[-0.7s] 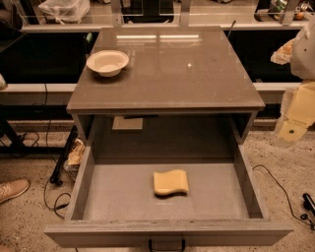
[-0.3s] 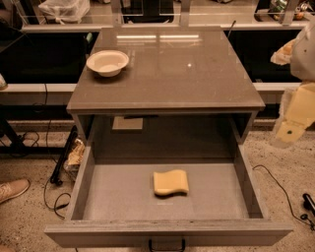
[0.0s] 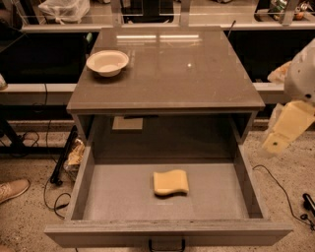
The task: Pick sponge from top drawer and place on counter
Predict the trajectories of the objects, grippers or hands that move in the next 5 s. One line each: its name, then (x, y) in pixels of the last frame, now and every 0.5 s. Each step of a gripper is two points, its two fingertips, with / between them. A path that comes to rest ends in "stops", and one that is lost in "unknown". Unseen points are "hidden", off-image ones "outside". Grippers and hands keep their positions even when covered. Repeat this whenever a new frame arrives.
yellow sponge: (171, 182) (171, 182) (171, 182) (171, 182) (171, 182) (171, 182) (171, 182) (171, 182) (171, 181) (173, 178) (180, 170)
robot gripper: (263, 156)/(269, 79) (231, 169)/(245, 107) (212, 176)/(230, 121) (200, 181)/(219, 128) (192, 190)/(207, 137) (180, 197)/(192, 143) (174, 201)/(185, 148) (171, 202)/(180, 155) (171, 195)/(178, 163) (173, 187)/(179, 164) (180, 178)/(184, 158)

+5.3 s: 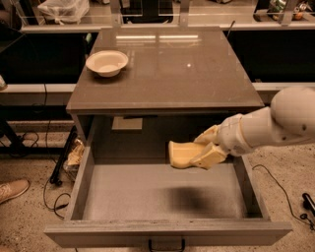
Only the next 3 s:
yellow sponge: (190, 155) (200, 126) (199, 113) (197, 81) (194, 71) (192, 71) (190, 72)
robot gripper: (190, 162)/(194, 141) (201, 134)/(204, 113) (200, 121)/(203, 99) (198, 89)/(201, 69) (194, 74)/(205, 46) (190, 68)/(211, 28) (186, 62)/(217, 9)

